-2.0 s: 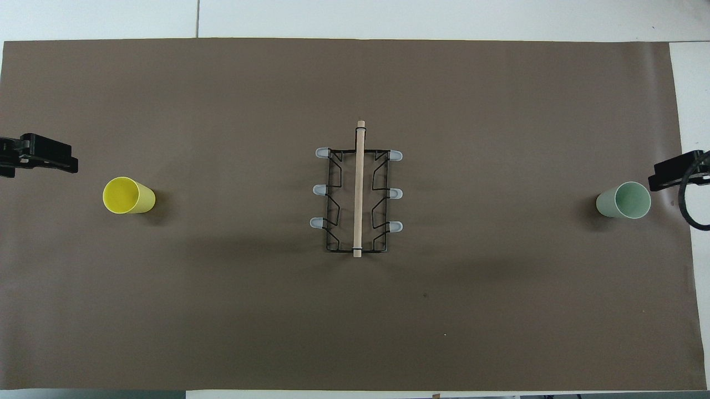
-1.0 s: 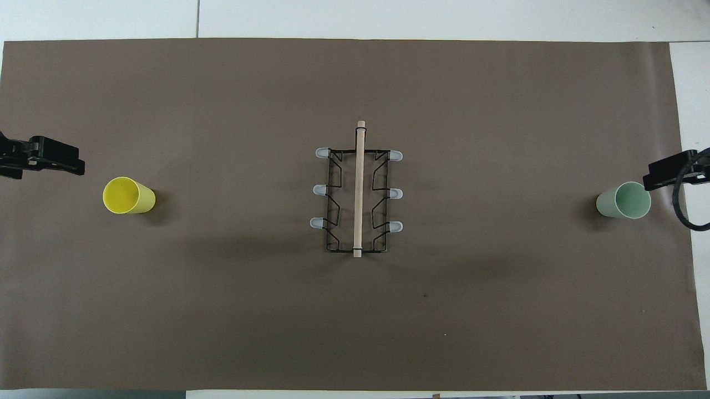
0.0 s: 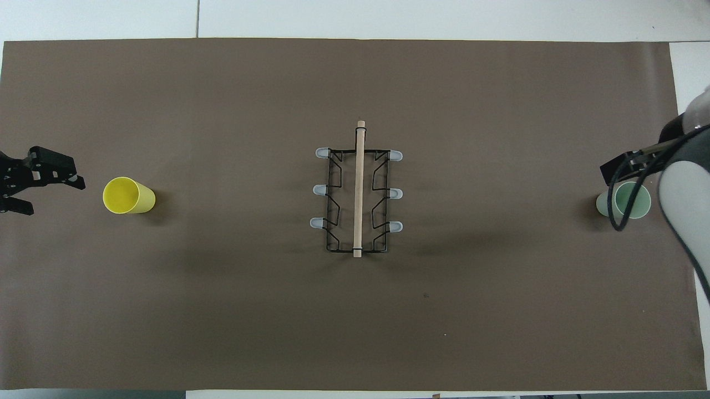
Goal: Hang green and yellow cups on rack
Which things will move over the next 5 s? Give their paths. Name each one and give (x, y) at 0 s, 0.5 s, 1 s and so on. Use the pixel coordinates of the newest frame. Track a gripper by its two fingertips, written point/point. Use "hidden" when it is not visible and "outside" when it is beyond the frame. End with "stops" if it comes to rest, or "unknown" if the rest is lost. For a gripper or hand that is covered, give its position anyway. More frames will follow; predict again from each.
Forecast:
yellow cup: (130, 196) (130, 196) (130, 196) (130, 196) (130, 196) (132, 196) (133, 190) (134, 174) (138, 150) (184, 153) hidden
robot's left gripper: (79, 183)/(30, 208) (84, 169)/(62, 215) (86, 162)/(81, 205) (87, 167)/(93, 206) (110, 177)/(121, 212) (121, 179)/(132, 215) (139, 171)/(149, 207) (138, 158)/(147, 185) (127, 129)/(131, 162) (183, 135)/(175, 168) (237, 151)/(224, 182)
robot's right gripper: (668, 164)/(609, 179) (621, 157)/(590, 197) (571, 165)/(562, 209) (557, 170)/(559, 211) (560, 174)/(565, 213) (563, 177)/(573, 214) (587, 175)/(597, 212) (594, 175)/(605, 213) (606, 178)/(617, 216) (615, 184)/(625, 221) (625, 186)/(631, 213)

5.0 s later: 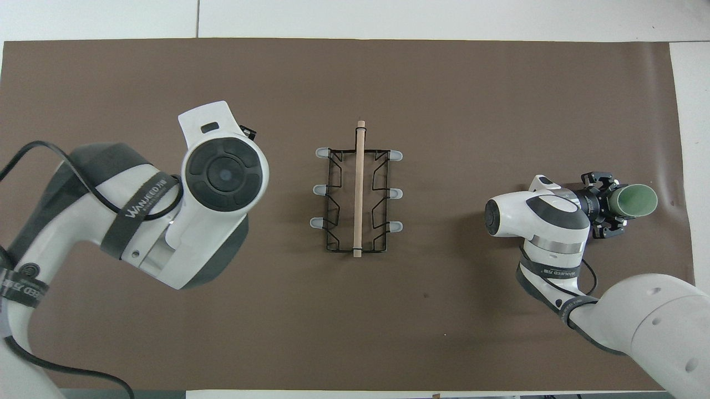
yellow cup: hidden (262, 198) (283, 211) (299, 218) (313, 222) (320, 225) hidden (322, 227) stops
green cup: (632, 201) (636, 186) (658, 180) hidden (595, 192) (583, 188) (559, 179) (523, 170) (464, 183) (427, 207) (411, 214)
robot's left gripper: (238, 151)/(224, 182) (274, 184)/(254, 213) (291, 194)/(270, 222) (308, 200)/(286, 226) (325, 208)/(299, 237) (323, 200)/(291, 237) (261, 182)/(216, 207) (193, 167)/(144, 182) (123, 157)/(71, 171) (67, 167)/(7, 176) (73, 178)/(13, 186)
robot's right gripper: (625, 186)/(631, 213) (630, 169)/(633, 198) (652, 160)/(642, 192) (631, 174)/(609, 203) (600, 188)/(575, 207) (582, 179)/(558, 196) (560, 173)/(543, 187) (516, 156)/(512, 171) (432, 171)/(428, 193) (409, 198)/(398, 224) (407, 195)/(394, 221)

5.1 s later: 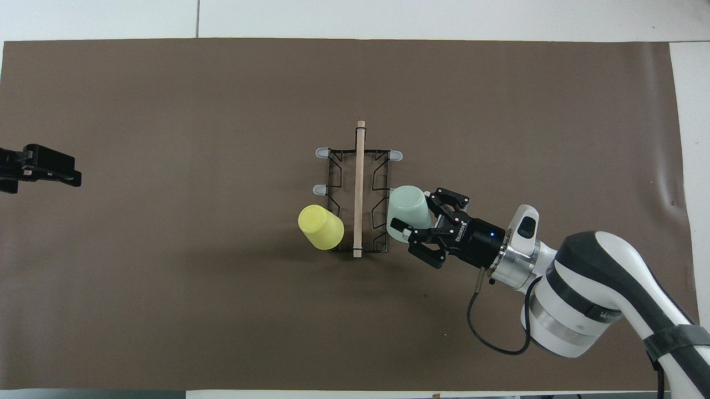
green cup: (409, 214) (398, 219) (388, 225) stops
robot's right gripper: (406, 196)/(392, 222) (394, 201)/(380, 226) (383, 211)/(370, 236) (388, 209)/(372, 242) (411, 192)/(395, 229) (469, 195)/(460, 233) (533, 181)/(527, 220) (587, 160)/(570, 189) (636, 165)/(598, 187) (687, 190)/(629, 203) (706, 192)/(645, 198)

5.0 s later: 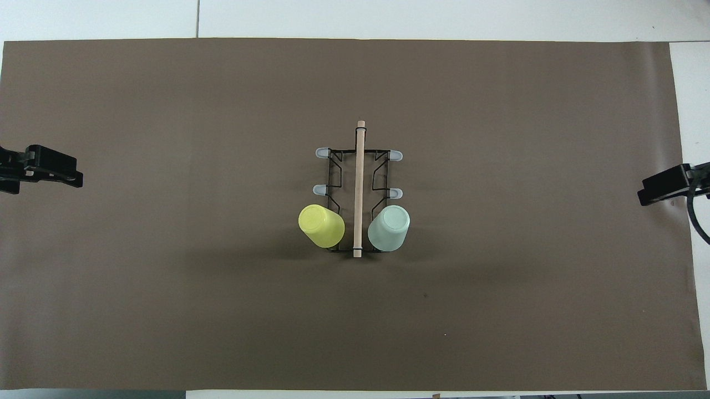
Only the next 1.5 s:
robot's right gripper: (706, 192)/(645, 198) outside/(657, 191) outside/(676, 188) outside/(671, 179)

